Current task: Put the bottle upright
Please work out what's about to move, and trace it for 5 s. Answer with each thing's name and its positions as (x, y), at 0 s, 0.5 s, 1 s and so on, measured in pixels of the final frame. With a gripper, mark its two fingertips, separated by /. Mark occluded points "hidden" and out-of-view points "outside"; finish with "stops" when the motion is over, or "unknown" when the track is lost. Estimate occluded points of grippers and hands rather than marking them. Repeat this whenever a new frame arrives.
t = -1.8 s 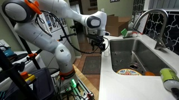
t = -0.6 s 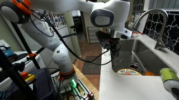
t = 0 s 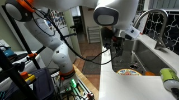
gripper: (117, 56)/(114, 47) (124, 59)/(125, 48) (136, 69)/(140, 56) (134, 66)/(138, 54) (135, 67)/(145, 55) (145, 77)/(162, 69) (149, 89)/(169, 83) (158, 94)/outside outside outside (175, 99)/outside

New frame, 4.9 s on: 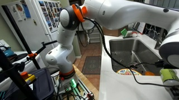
bottle with green label: (170, 81) (171, 81) (171, 81) (172, 81) (175, 86) (177, 87) (177, 87) (178, 87) (178, 88) (178, 87) (178, 87)
gripper: (174, 99)/outside outside outside outside outside outside outside outside outside outside outside

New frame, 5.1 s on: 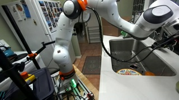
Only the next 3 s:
bottle with green label: (178, 86) (178, 85) (177, 84) (177, 82) stops
gripper: outside outside outside outside outside outside (178, 41)/(169, 37)

